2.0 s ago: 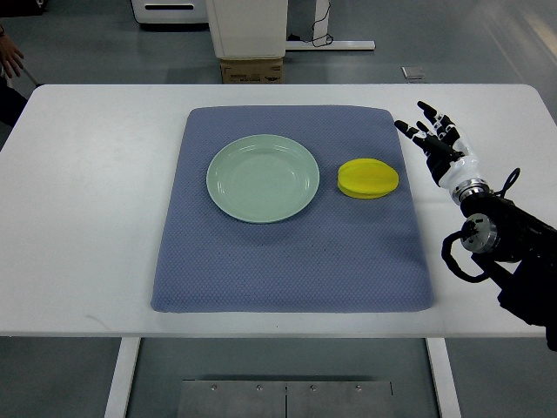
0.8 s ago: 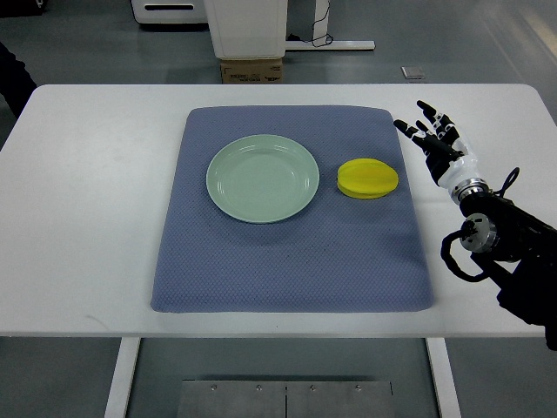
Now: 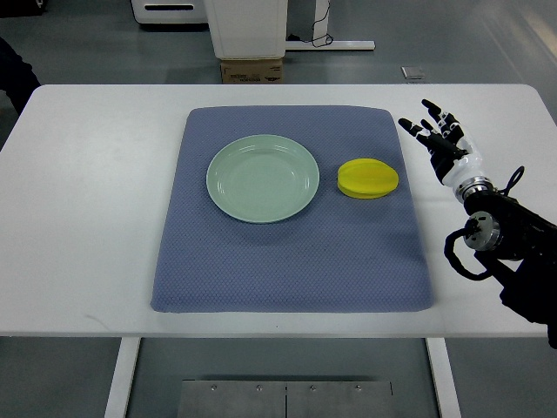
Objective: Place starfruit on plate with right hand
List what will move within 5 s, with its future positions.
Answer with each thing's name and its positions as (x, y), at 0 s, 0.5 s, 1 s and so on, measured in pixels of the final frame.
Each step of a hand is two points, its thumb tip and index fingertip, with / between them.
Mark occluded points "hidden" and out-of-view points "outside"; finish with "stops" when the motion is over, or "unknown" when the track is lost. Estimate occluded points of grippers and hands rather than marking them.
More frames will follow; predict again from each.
right robot hand: (400, 121)/(423, 101) (406, 123)/(429, 102) (417, 118)/(441, 101) (441, 103)/(468, 87) (435, 105)/(462, 85) (393, 114)/(417, 84) (366, 136)/(383, 92) (367, 188)/(367, 139) (362, 198)/(357, 149) (363, 202)/(357, 154) (364, 197)/(358, 155)

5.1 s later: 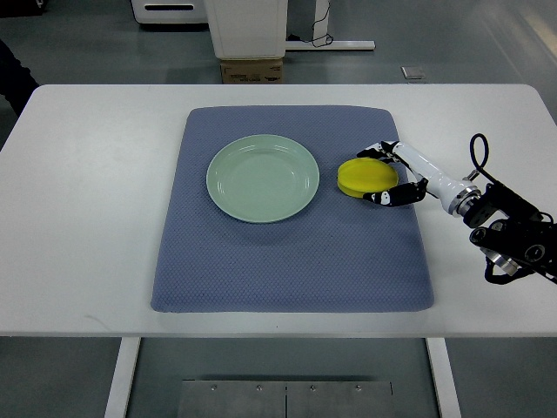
yellow starfruit: (367, 178) (366, 174) (371, 165) (369, 145) (350, 114) (291, 136) (259, 157) (263, 162) (270, 165) (277, 180) (278, 185)
right robot hand: (364, 196)/(358, 155) (361, 187)/(358, 153) (365, 178)/(363, 144) (364, 159)/(362, 124) (345, 129)/(343, 91) (287, 152)/(284, 113) (256, 172)/(252, 133) (259, 175)/(256, 139) (265, 178)/(263, 142) (268, 180)/(266, 132) (269, 145)/(277, 94)

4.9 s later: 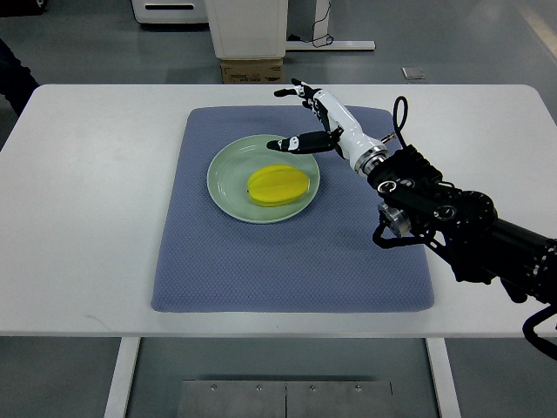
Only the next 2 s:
right robot hand: (268, 145)/(275, 93) (272, 146)/(284, 99) (350, 103)/(373, 74) (379, 111)/(402, 89) (402, 118)/(424, 102)

